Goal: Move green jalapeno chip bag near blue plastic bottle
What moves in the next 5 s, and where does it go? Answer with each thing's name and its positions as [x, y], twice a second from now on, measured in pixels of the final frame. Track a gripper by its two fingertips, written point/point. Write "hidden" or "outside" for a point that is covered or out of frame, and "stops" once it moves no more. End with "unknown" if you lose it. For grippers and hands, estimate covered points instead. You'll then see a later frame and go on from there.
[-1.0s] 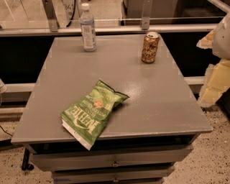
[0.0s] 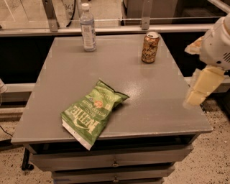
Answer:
green jalapeno chip bag: [92, 113] [92, 113] [92, 113] [91, 112] [90, 110] [93, 102] [100, 87] [106, 73] [103, 69] [100, 62] [102, 55]
robot gripper with yellow fingers: [185, 50]/[186, 106] [163, 60]/[162, 112] [141, 70]/[139, 118] [123, 80]/[119, 120] [111, 89]/[107, 113] [112, 91]/[110, 100] [119, 77]/[117, 82] [123, 61]/[122, 66] [119, 57]/[118, 61] [114, 49]/[113, 53] [114, 42]/[112, 45]

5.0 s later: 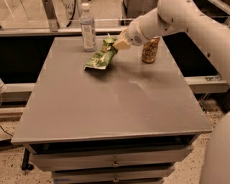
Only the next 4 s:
green jalapeno chip bag: [102, 55] [102, 49] [100, 47] [99, 47] [98, 50] [97, 53] stops
robot gripper with yellow fingers: [114, 42]/[112, 45] [113, 36]/[111, 40] [110, 34]/[109, 37] [109, 35]/[108, 38] [109, 34]/[108, 42] [112, 30]/[109, 46] [121, 23]/[115, 50] [131, 18]/[121, 54] [142, 19]/[128, 59]

